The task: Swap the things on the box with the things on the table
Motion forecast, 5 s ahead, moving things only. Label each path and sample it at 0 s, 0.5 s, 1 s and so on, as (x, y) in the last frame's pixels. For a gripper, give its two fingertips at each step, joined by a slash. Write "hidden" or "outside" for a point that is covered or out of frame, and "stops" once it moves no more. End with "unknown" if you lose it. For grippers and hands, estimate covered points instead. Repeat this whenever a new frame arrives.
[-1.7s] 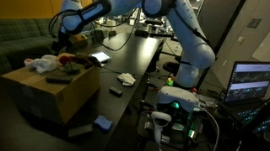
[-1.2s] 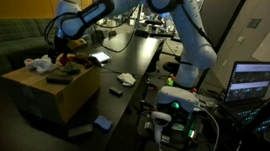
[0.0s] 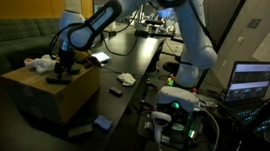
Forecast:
dark grey eraser block: (59, 79) (59, 79) (59, 79) (59, 79) (59, 79) (59, 80) (59, 79) (59, 78) (69, 79) (87, 83) (103, 87)
gripper: (68, 71)/(60, 78) (69, 73)/(62, 80) (69, 73)/(63, 81) (69, 74)/(63, 81) (69, 74)/(63, 81) (68, 75)/(63, 83) (65, 76)/(62, 81) (67, 76)/(64, 80) (72, 73)/(70, 77) (91, 76)/(89, 80) (109, 84)/(108, 88)

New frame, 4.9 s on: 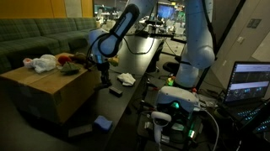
dark grey eraser block: (103, 86) (106, 95) (105, 103) (103, 105) (102, 106) (102, 106) (102, 106) hidden hidden hidden hidden
gripper: (108, 83)/(107, 87) (112, 94)/(110, 98) (110, 102)/(107, 106) (107, 103)/(104, 107) (108, 101)/(103, 108) (108, 107)/(101, 114) (108, 114)/(100, 123) (107, 118)/(100, 128) (109, 122)/(102, 131) (108, 123)/(102, 133) (107, 121)/(101, 131)

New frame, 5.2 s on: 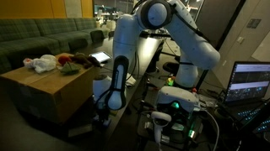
blue sponge: (102, 120) (102, 120) (101, 120) (101, 120) (101, 120) (101, 120) (101, 120) (100, 119) (97, 113) (94, 105) (89, 95)
gripper: (106, 120)/(101, 130) (105, 117)/(100, 128) (103, 116)/(98, 126) (103, 114)/(99, 124) (104, 114)/(100, 123) (105, 115)/(102, 124) (106, 117)/(102, 126) (105, 118)/(102, 125) (105, 121)/(105, 123) (105, 114)/(104, 115) (96, 99)/(96, 100)

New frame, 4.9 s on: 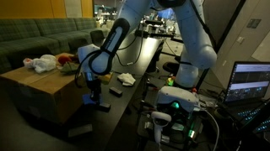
blue sponge: (92, 99) (79, 83) (67, 69) (56, 69) (50, 70) (48, 70) (47, 74) (48, 76) stops
gripper: (99, 103)/(98, 104) (87, 87)/(86, 88) (72, 75)/(71, 76) (62, 76)/(61, 77) (57, 76)/(56, 77) (56, 76)/(55, 77) (57, 77)/(55, 78) (57, 74)/(50, 78) (54, 62)/(44, 66) (42, 53)/(31, 56) (45, 56)/(34, 61)

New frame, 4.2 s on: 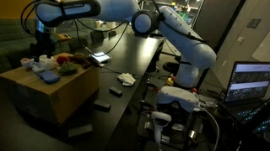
white plush toy: (39, 63) (40, 64) (40, 64) (42, 63) (41, 63) (38, 60) (33, 56) (36, 61) (38, 65) (66, 74) (94, 83)
gripper: (49, 58)/(38, 62) (42, 53)/(30, 57) (48, 58)/(38, 63) (53, 61)/(44, 67) (52, 62)/(46, 66) (48, 64)/(47, 64) (41, 59)/(41, 59) (36, 57)/(36, 57) (47, 66)/(47, 66) (73, 75)/(73, 75) (102, 82)/(102, 82)

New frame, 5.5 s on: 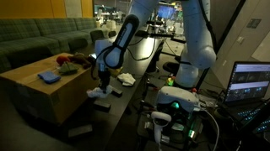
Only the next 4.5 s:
white plush toy: (100, 92) (97, 105) (90, 112) (89, 112) (87, 113) stops
gripper: (105, 92)/(105, 93) (102, 105)/(102, 105) (96, 112)/(95, 112) (93, 114)/(93, 114) (93, 112)/(91, 115) (93, 106)/(87, 114) (87, 107)/(80, 118) (84, 120)/(79, 134) (85, 129)/(84, 142) (85, 128)/(85, 140)

